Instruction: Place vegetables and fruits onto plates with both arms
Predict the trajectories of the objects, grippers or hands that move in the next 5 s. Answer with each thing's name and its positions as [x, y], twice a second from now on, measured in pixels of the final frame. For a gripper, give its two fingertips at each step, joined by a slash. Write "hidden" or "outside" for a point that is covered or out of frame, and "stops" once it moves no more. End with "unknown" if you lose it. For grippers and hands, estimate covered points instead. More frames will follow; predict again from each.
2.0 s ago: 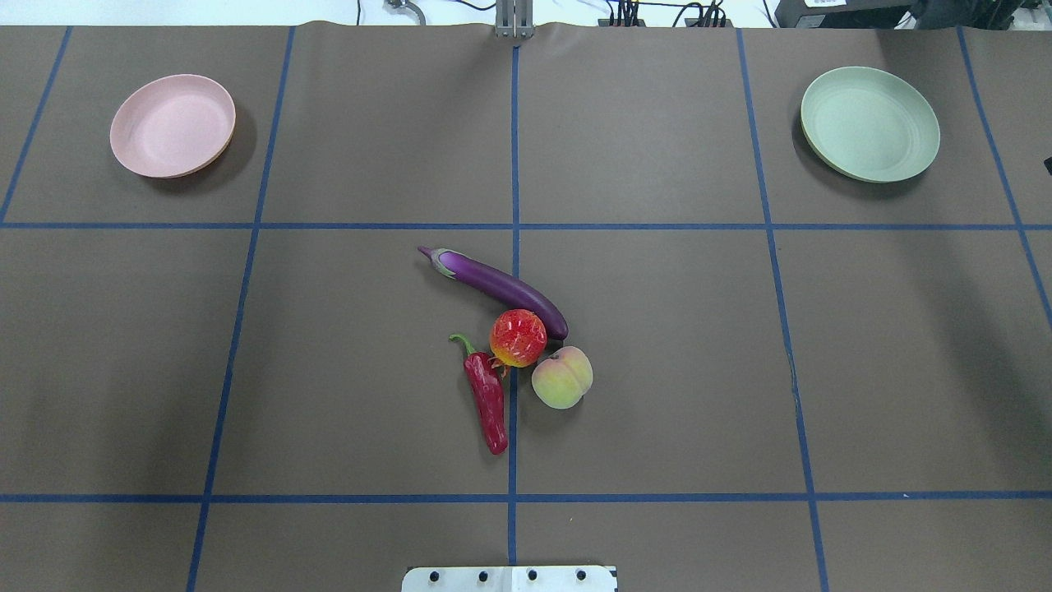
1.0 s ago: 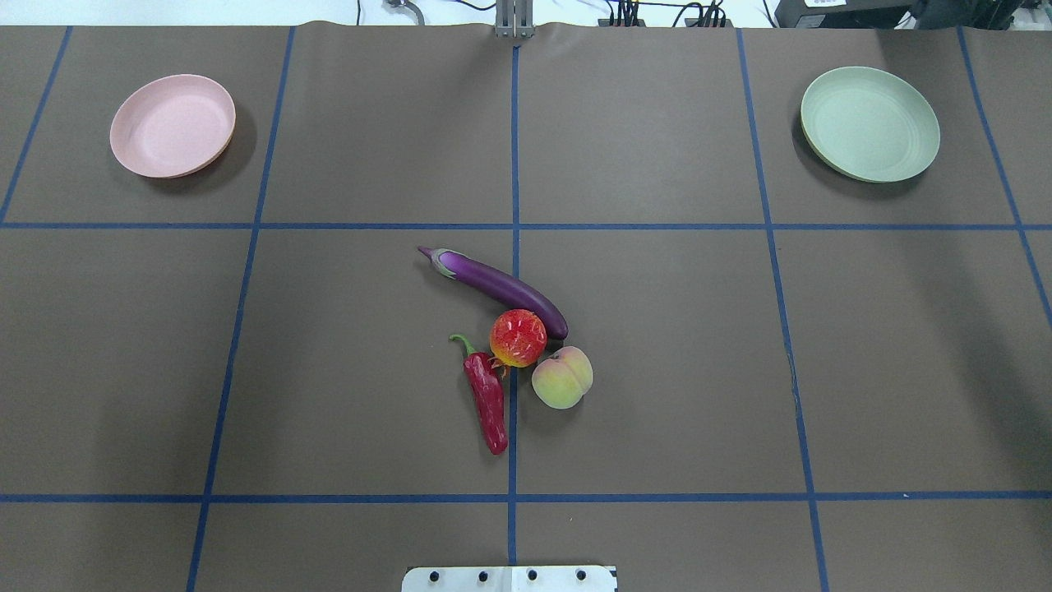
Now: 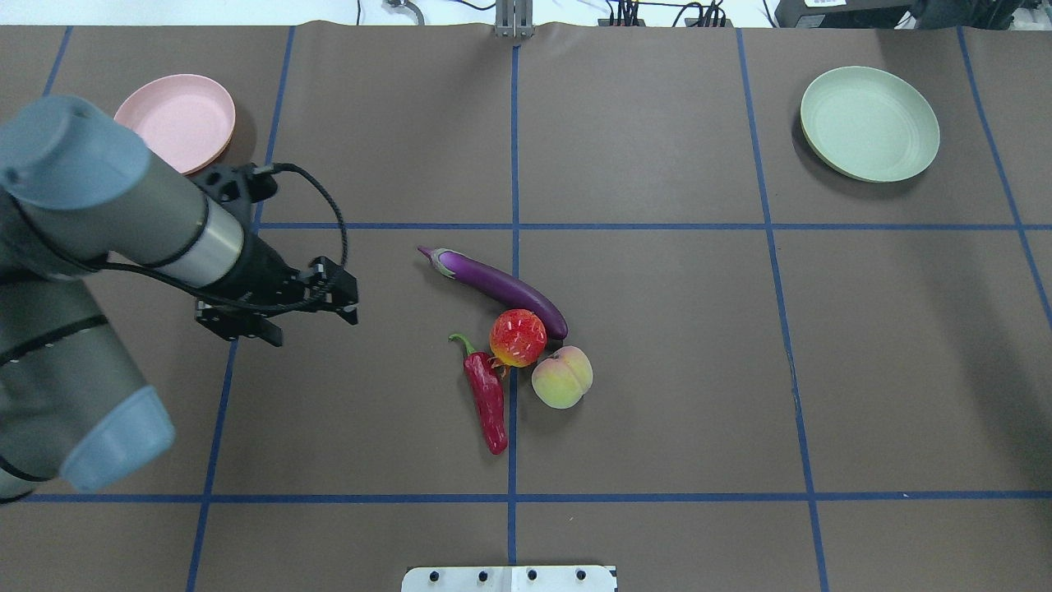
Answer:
red chili pepper: [485, 395] [485, 395] [485, 395] [485, 395] [458, 372] [366, 294] [273, 215] [204, 137] [189, 117] [182, 109] [182, 109]
yellow-pink peach: [562, 377] [562, 377] [562, 377] [563, 376] [570, 378] [585, 389] [600, 400] stops
robot's left gripper: [271, 329]/[340, 310] [415, 366]/[481, 354] [450, 393]/[514, 386] [467, 398]/[523, 392] [487, 395]/[513, 392] [395, 348]/[417, 346] [254, 223]/[275, 219] [185, 130]/[204, 124] [151, 112]/[171, 104] [134, 91]/[189, 69] [180, 81]/[230, 50]
robot's right gripper: outside outside outside outside outside outside [994, 198]/[1047, 198] [932, 200]/[987, 202] [831, 213]/[887, 220] [657, 227]/[717, 246] [599, 245]/[659, 268]

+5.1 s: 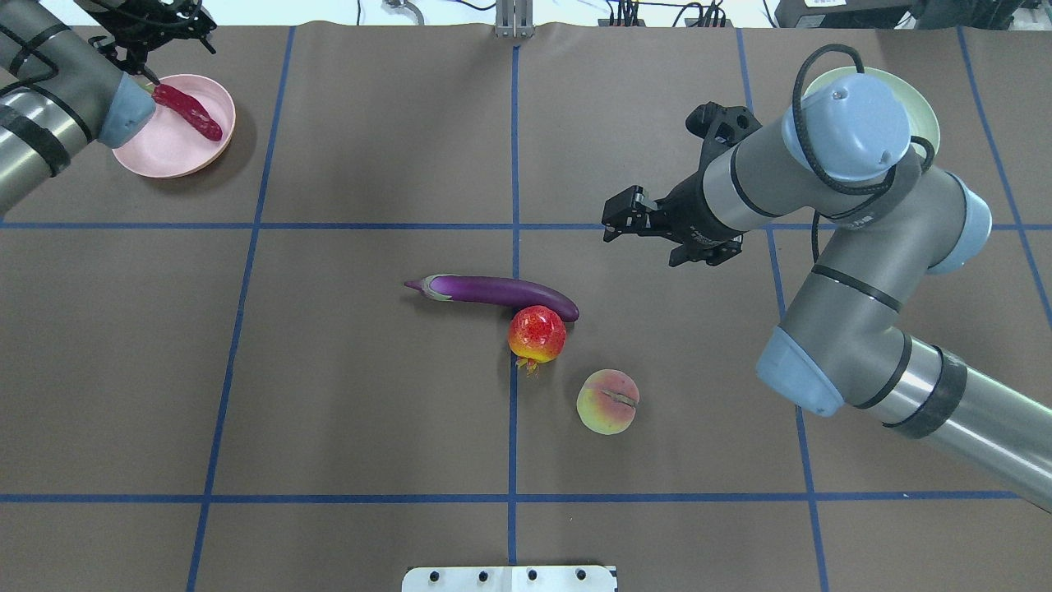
purple eggplant: [496, 294] [496, 294] [496, 294] [496, 294] [496, 294] [496, 294] [496, 294] [496, 294] [496, 294] [496, 290] [491, 270]
yellow-pink peach: [608, 401] [608, 401] [608, 401] [608, 401] [608, 401] [607, 403] [631, 349] [682, 248] [760, 145] [823, 112] [845, 114]
robot's left gripper: [186, 84]/[236, 52] [216, 96]/[263, 63] [234, 107]/[281, 73] [240, 113]/[287, 80] [244, 117]/[290, 84] [259, 116]/[305, 81] [339, 151]/[377, 104] [408, 229]/[433, 175] [470, 302]/[487, 247] [486, 311]/[501, 262] [490, 310]/[501, 275]
robot's right gripper: [596, 250]/[656, 274] [580, 304]/[639, 329] [587, 333]/[644, 355] [583, 368]/[640, 388] [581, 389]/[639, 408] [580, 400]/[630, 417] [587, 370]/[637, 389] [654, 236]/[702, 261] [735, 133]/[782, 154] [809, 100]/[857, 117] [828, 97]/[876, 112]

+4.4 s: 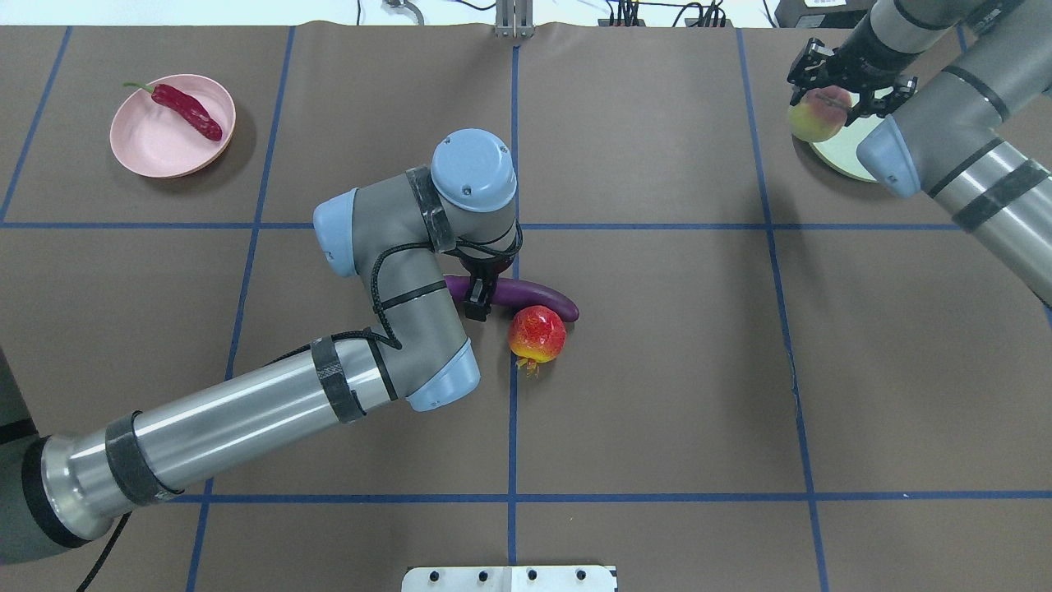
purple eggplant: [496, 294] [492, 274] [488, 254] [413, 172] [288, 116] [206, 103] [151, 119] stops
yellow-pink peach: [819, 112] [840, 113] [862, 115] [871, 127] [869, 141] hidden hidden [881, 146] stops
robot's left gripper: [485, 308]/[501, 256] [488, 313]/[501, 271] [490, 281]/[497, 260] [415, 171]/[426, 151] [282, 107]/[300, 92] [169, 96]/[190, 85] [128, 117]/[151, 106] [109, 123]/[162, 96] [131, 106]/[182, 76] [153, 108]/[202, 76] [133, 142]/[186, 109]
robot's right gripper: [793, 106]/[840, 124] [828, 96]/[875, 112] [838, 108]/[885, 122] [846, 116]/[900, 131] [831, 99]/[888, 114] [773, 105]/[830, 124] [696, 150]/[752, 175] [606, 221]/[662, 252] [551, 291]/[607, 323] [524, 329]/[579, 362] [522, 336]/[577, 369]

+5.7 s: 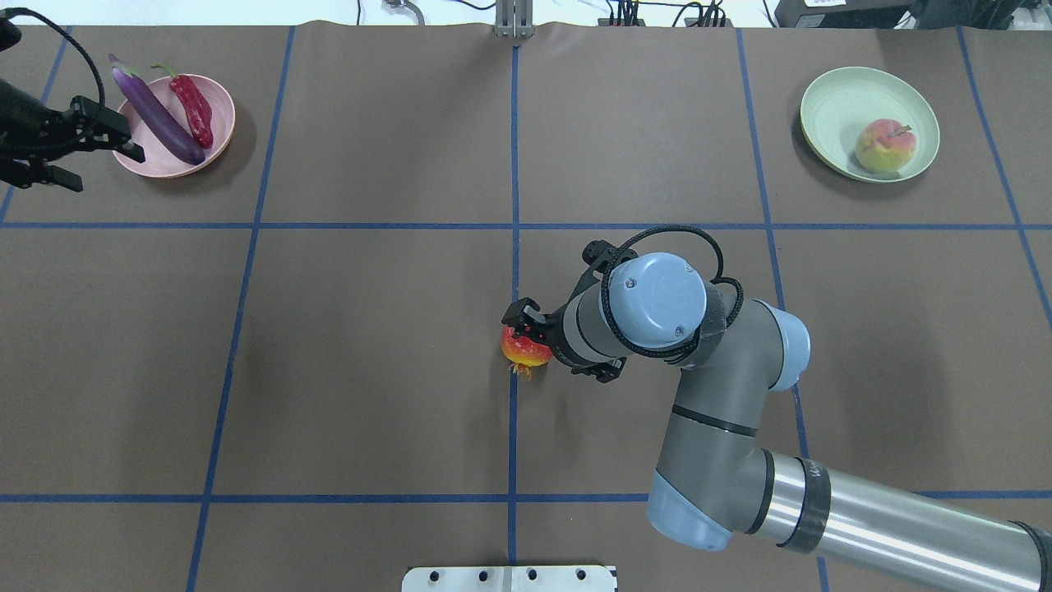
red pomegranate: [529, 340] [533, 340] [536, 339] [536, 336] [561, 295] [652, 192] [764, 129] [858, 86] [871, 98] stops
robot's left gripper: [68, 194]/[128, 170] [62, 199]/[123, 174] [62, 200]/[122, 175] [63, 200]/[123, 175] [62, 201]/[122, 176] [60, 202]/[120, 177] [65, 202]/[125, 177] [69, 204]/[130, 180] [76, 209]/[136, 185] [71, 211]/[132, 190] outside/[33, 229]
robot's right gripper: [512, 334]/[566, 367] [503, 322]/[555, 358] [510, 324]/[561, 358] [516, 323]/[558, 352] [548, 251]/[590, 282] [680, 139]/[724, 160] [788, 86]/[835, 102] [842, 83]/[889, 96] [844, 87]/[900, 101] [872, 72]/[929, 87] [947, 116]/[1005, 131]

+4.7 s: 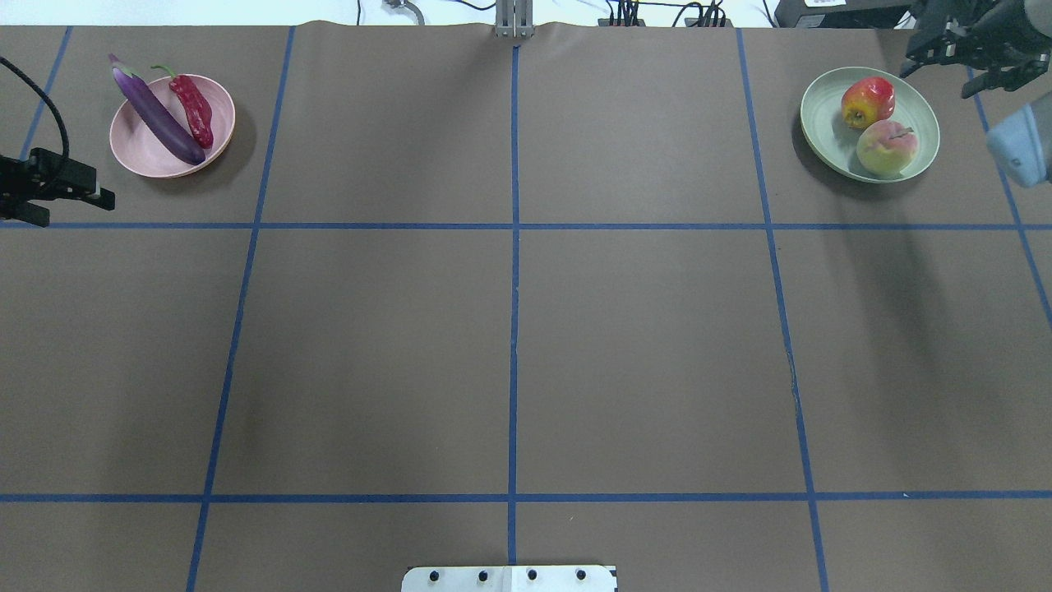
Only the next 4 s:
robot's left gripper: [39, 218]/[100, 207] outside outside outside outside outside outside outside outside
robot's right gripper: [907, 81]/[964, 100] [985, 148]/[1045, 154] outside outside outside outside outside [1050, 236]/outside [1050, 226]/outside

